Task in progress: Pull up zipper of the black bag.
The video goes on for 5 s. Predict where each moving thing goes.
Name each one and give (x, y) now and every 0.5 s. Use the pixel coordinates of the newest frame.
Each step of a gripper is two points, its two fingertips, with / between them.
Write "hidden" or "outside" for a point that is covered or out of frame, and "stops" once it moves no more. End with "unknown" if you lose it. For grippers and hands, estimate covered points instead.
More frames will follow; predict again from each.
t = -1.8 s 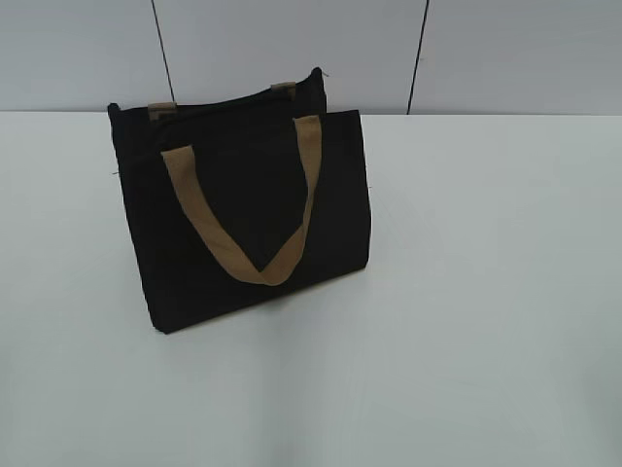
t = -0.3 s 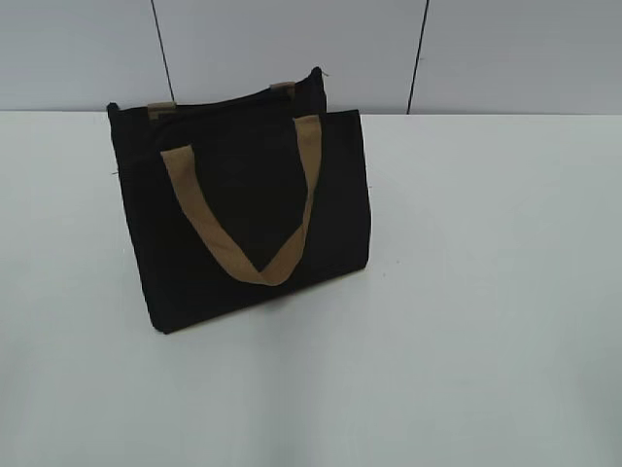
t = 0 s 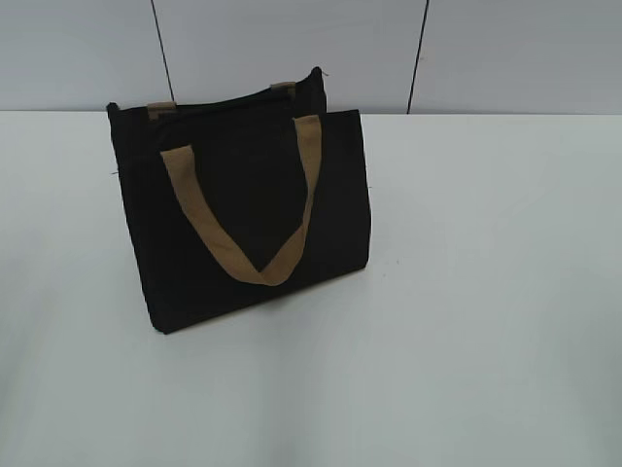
metal zipper pull with ring: hidden hidden hidden hidden hidden hidden (121, 167) (95, 133) (121, 128) stops
robot's left gripper: outside outside/(9, 191) (56, 186)/(85, 209) (108, 221)/(125, 251) (133, 209)/(147, 238) (159, 224)/(169, 247) (149, 217)/(150, 220) (116, 165)/(117, 167) (83, 114)/(85, 116) (71, 103)/(73, 105) (62, 90)/(64, 92)
robot's right gripper: outside outside outside outside outside outside outside outside (140, 56)/(195, 36) (90, 111)/(137, 103) (100, 152)/(141, 143)

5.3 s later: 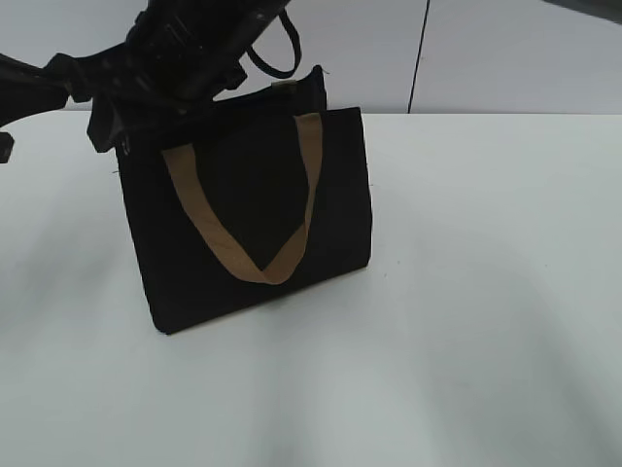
metal zipper pull with ring: (121, 127) (121, 124) (123, 125) (122, 124) (121, 122) (122, 109) (138, 97) (148, 97) (188, 93) (249, 86) (310, 78)
robot's left gripper: (62, 90)/(64, 92) (54, 76)/(56, 78) (54, 76)/(56, 78) (54, 76)/(56, 78) (50, 76)/(51, 78) (44, 85)/(46, 87) (51, 106)/(52, 109) (49, 135)/(50, 137) (35, 166)/(36, 168) (29, 172)/(31, 174) (26, 171)/(27, 172)
robot's right gripper: (97, 140)/(137, 132) (102, 133)/(130, 128) (115, 146)/(142, 141) (114, 145)/(140, 140) (130, 144)/(130, 144) (136, 124)/(136, 124) (170, 112)/(170, 112) (179, 105)/(179, 105) (206, 97)/(206, 97) (288, 84)/(288, 84) (349, 79)/(349, 79)

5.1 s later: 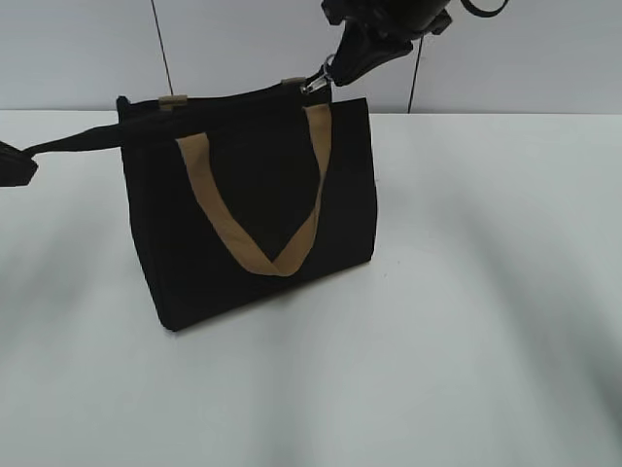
metal zipper pull with ring: (320, 77) (302, 104) stops
robot's left gripper: (28, 168)/(29, 170) (19, 133)/(62, 156) outside outside outside stops
robot's right gripper: (347, 78)/(347, 78) (343, 37)/(372, 31) outside outside outside outside outside stops

